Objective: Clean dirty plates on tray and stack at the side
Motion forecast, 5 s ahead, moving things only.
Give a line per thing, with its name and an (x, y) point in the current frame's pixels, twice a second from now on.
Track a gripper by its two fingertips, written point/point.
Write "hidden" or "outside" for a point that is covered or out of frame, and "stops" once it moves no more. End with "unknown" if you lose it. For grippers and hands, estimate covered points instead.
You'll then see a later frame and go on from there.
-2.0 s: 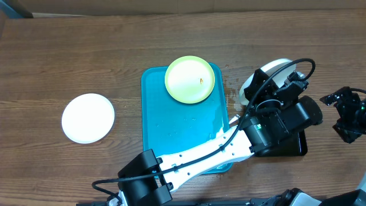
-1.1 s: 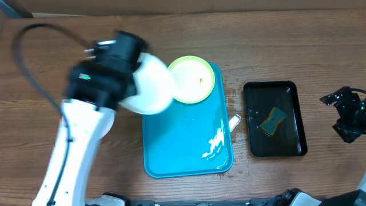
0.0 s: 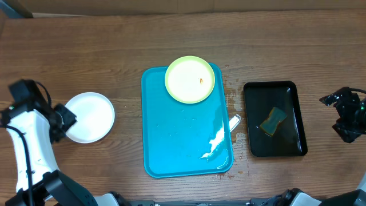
yellow-green plate: (190, 80) (190, 80) (190, 80) (192, 97) (185, 113) (189, 119) stops
green and yellow sponge: (273, 121) (273, 121) (273, 121) (273, 121) (272, 122) (271, 124) (273, 127) (274, 131) (275, 137) (275, 140) (270, 136)
black water tray: (275, 118) (275, 118) (275, 118) (275, 118) (275, 118) (275, 119) (275, 119) (275, 121) (276, 125) stops
robot's left gripper: (65, 131)/(73, 123) (123, 86)/(138, 85) (161, 88)/(171, 88) (169, 103)/(169, 103) (160, 115)/(160, 115) (161, 124)/(168, 124) (157, 118)/(167, 118) (152, 109)/(167, 110) stops
robot's right gripper: (321, 100)/(333, 126) (270, 91)/(287, 101) (256, 96)/(278, 105) (256, 96)/(279, 106) (256, 110)/(274, 119) (268, 124)/(278, 130) (271, 122)/(284, 129) (274, 124)/(275, 125) (272, 132)/(278, 135) (275, 131)/(283, 136) (271, 129)/(277, 132)

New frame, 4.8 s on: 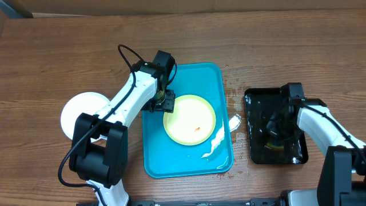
green and yellow sponge: (275, 140) (268, 136) (268, 138) (269, 140) (268, 141) (269, 136) (255, 120) (229, 107) (224, 114) (218, 121) (227, 125)
robot's left gripper: (151, 108)/(168, 110) (151, 109)/(168, 110) (150, 109)/(169, 110) (150, 109)/(169, 110) (150, 108)/(169, 110) (163, 118)/(166, 118) (167, 120)/(168, 120) (169, 124)/(169, 123) stops
robot's right gripper: (276, 135)/(276, 135) (268, 123)/(280, 129) (271, 134)/(271, 134) (271, 124)/(283, 131) (271, 139)/(271, 139) (271, 136)/(271, 136) (267, 110)/(267, 110) (211, 108)/(211, 108) (198, 127)/(198, 127) (220, 128)/(221, 128) (242, 111)/(242, 111)

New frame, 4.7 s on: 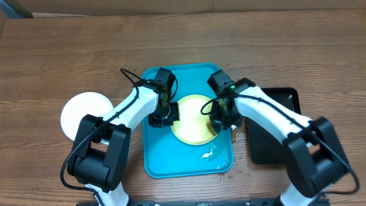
yellow-green plate: (196, 120) (194, 122) (193, 124) (209, 113) (246, 90) (264, 83) (262, 83) (250, 86) (224, 90) (198, 94) (152, 104)
green and yellow sponge: (216, 124) (235, 126) (254, 128) (265, 129) (265, 129) (265, 129) (265, 129) hidden hidden (265, 129) (265, 129)
robot's left gripper: (171, 124)/(171, 124) (168, 124)/(168, 124) (168, 124)/(168, 124) (171, 114)/(172, 114) (228, 81)/(229, 81) (244, 72)/(245, 73) (245, 70)/(245, 70) (250, 73)/(250, 73) (248, 75)/(248, 75) (182, 79)/(182, 79) (73, 103)/(73, 103)
robot's right gripper: (223, 123)/(223, 123) (260, 110)/(260, 110) (262, 122)/(275, 129) (287, 97)/(304, 115) (302, 102)/(318, 122) (302, 103)/(317, 123) stops

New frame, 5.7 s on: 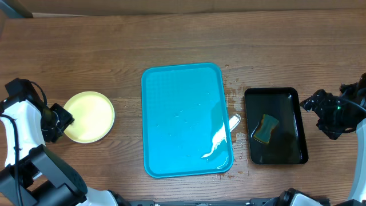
robot's left gripper: (64, 134)/(73, 124) (83, 95)/(102, 88) (123, 112)/(156, 120) (128, 110)/(159, 118) (134, 109)/(163, 115) (138, 112)/(166, 116) (140, 114)/(168, 118) (141, 115)/(168, 118) (145, 114)/(172, 119) (127, 95)/(159, 103) (95, 114)/(126, 111)
robot's right gripper: (301, 105)/(317, 125) (284, 101)/(303, 117) (237, 121)/(262, 114) (232, 120)/(257, 112) (255, 100)/(286, 89) (262, 121)/(291, 115) (257, 119)/(285, 112) (256, 120)/(283, 115) stops

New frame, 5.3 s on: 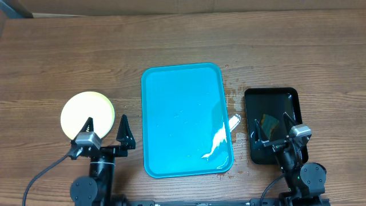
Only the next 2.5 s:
robot's left gripper: (93, 118)/(124, 115) (97, 118)/(126, 115) (101, 123)/(129, 119) stops

